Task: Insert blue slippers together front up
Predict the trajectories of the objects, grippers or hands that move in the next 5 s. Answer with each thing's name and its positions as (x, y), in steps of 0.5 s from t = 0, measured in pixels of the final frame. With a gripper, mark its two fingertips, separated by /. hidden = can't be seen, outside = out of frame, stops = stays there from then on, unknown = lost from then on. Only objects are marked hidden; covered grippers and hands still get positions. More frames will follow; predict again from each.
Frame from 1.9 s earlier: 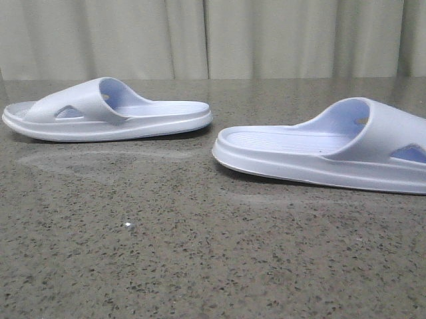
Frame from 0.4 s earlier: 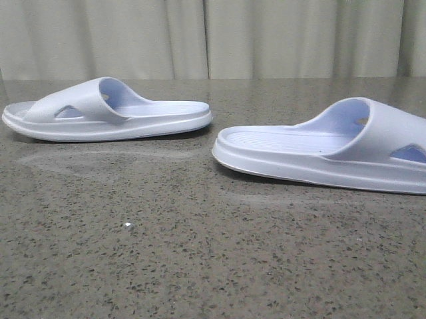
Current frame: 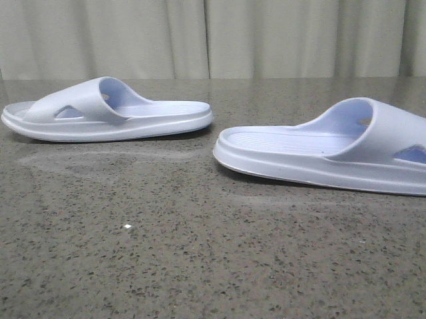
pale blue slipper: (108, 114) (108, 114) (108, 114) (108, 114) (108, 114) (108, 114) (108, 114) (108, 114) (112, 112) (100, 90) (95, 64)
pale blue slipper: (346, 150) (346, 150) (346, 150) (346, 150) (345, 150) (341, 149) (339, 149) (339, 149) (339, 149) (334, 117) (318, 45)
left gripper: outside outside outside outside outside outside outside (27, 84)/(9, 120) (37, 102)/(28, 120) (18, 64)/(10, 83) (6, 34)/(1, 54)

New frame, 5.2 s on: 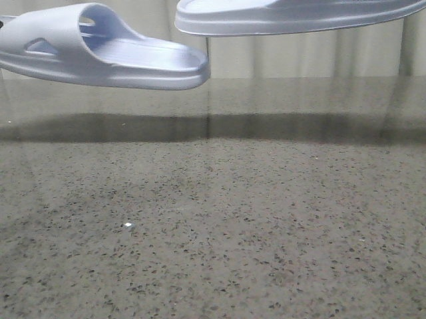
pale blue slipper: (95, 52) (112, 45) (130, 76) (134, 67) (139, 57) (145, 80) (152, 110) (150, 123) stops
pale blue slipper: (308, 4) (269, 26) (236, 57) (228, 47) (220, 38) (224, 60) (230, 89) (219, 93) stops
left gripper: (3, 24)/(0, 44) (25, 13)/(15, 31) (63, 10)/(48, 29) (62, 11)/(49, 30) (61, 12)/(50, 31) (67, 32)/(55, 52) (73, 51)/(59, 73) (46, 9)/(22, 43) outside outside outside
right gripper: outside (365, 8)/(377, 26) (319, 50)/(329, 64) (309, 40)/(317, 62) (299, 30)/(306, 60) (317, 33)/(324, 58) (340, 37)/(347, 55) (344, 31)/(348, 43) outside outside outside

